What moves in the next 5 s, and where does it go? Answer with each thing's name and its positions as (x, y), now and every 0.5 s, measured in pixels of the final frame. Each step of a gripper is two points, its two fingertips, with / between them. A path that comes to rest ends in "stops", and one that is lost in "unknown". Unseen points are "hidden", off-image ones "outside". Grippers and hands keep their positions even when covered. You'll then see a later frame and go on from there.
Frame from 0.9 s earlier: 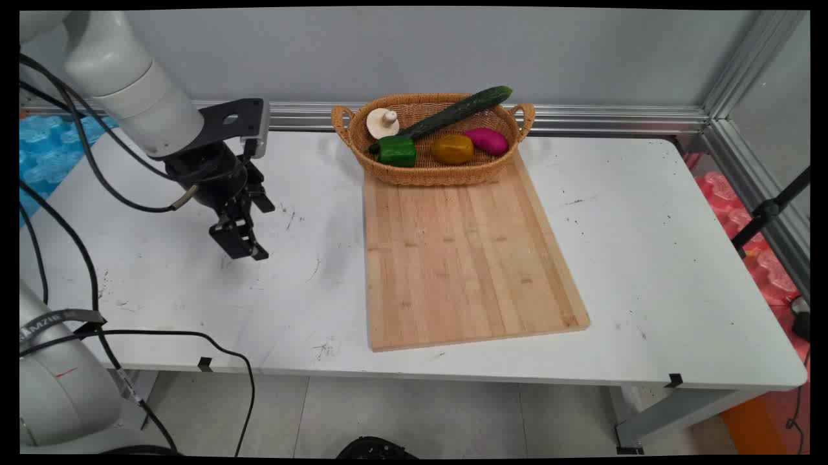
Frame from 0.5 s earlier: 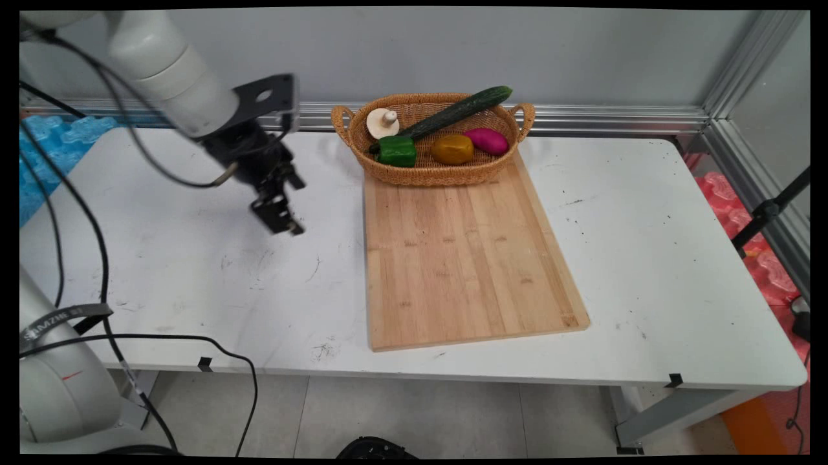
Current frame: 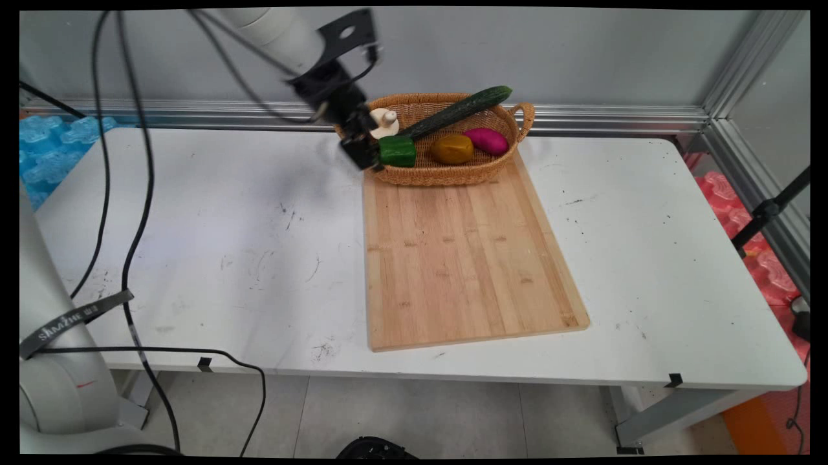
yellow-brown potato: (453, 149) (453, 149) (453, 149) (453, 149) (453, 149) (456, 145) (472, 129) (493, 129) (508, 159) (509, 206) (511, 248)
black robot gripper: (376, 168)/(374, 125) (409, 155)/(405, 115) (441, 141)/(437, 105) (455, 151)/(448, 117) (458, 158)/(452, 130) (461, 155)/(456, 132) (478, 138)/(472, 117) (503, 137)/(496, 116) (520, 168)/(513, 146) (520, 218)/(515, 193) (520, 261)/(516, 234)

